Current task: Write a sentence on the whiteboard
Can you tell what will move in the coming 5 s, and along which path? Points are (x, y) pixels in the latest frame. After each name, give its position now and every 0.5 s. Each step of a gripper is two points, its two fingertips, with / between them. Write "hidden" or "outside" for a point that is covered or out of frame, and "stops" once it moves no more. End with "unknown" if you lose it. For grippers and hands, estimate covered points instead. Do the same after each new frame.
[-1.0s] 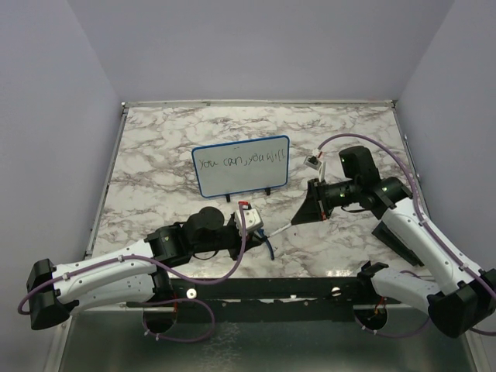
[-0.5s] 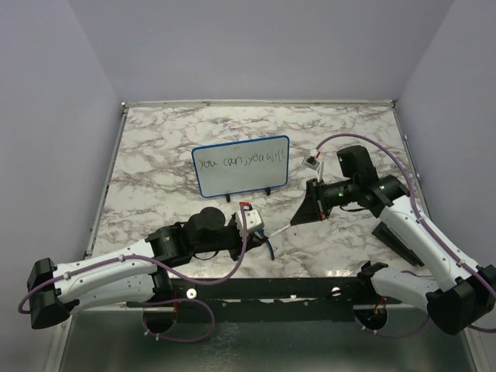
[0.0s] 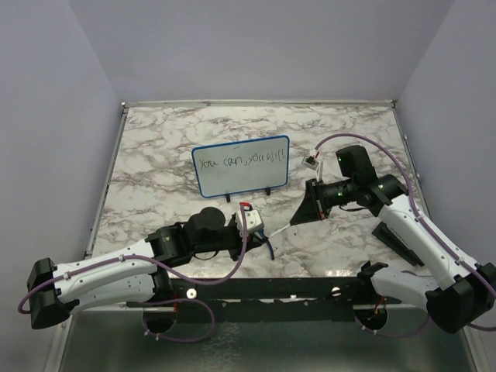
white marker with black cap: (283, 229) (282, 230) (281, 231) (280, 233) (278, 235) (277, 237) (280, 235) hidden hidden hidden (291, 231)
robot's left gripper: (262, 243)/(262, 243) (262, 244)/(262, 244) (263, 244)/(263, 245) (263, 245)/(263, 246) (264, 245)/(264, 246) (261, 249)/(261, 249) (272, 246)/(273, 247) (284, 241)/(284, 242) (283, 242)/(284, 243) (282, 227)/(288, 236) (254, 228)/(261, 234)
robot's right gripper: (291, 222)/(292, 221) (291, 221)/(291, 221) (289, 225)/(290, 224) (287, 226)/(287, 226) (284, 230)/(284, 229) (275, 236)/(276, 236) (283, 235)/(283, 234) (291, 231)/(292, 231) (291, 233)/(292, 232) stops

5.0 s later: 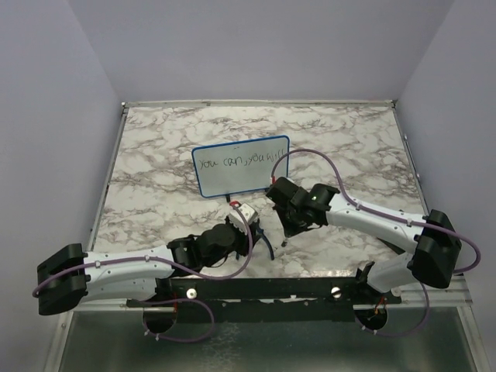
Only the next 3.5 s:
white marker with black cap: (291, 231) (291, 227) (304, 212) (300, 205) (295, 207) (295, 212) stops
robot's left gripper: (253, 229)/(261, 234) (236, 210)/(246, 213) (225, 201)/(238, 204) (217, 196)/(232, 199) (208, 191)/(229, 194) (186, 181)/(213, 179) (140, 155)/(171, 146) (129, 164)/(160, 153)
robot's right gripper: (288, 234)/(289, 233) (289, 229)/(291, 228) (306, 208)/(307, 208) (298, 204)/(299, 204) (299, 202)/(309, 206) (312, 185)/(334, 192) (349, 153)/(376, 159) (352, 155)/(381, 160)

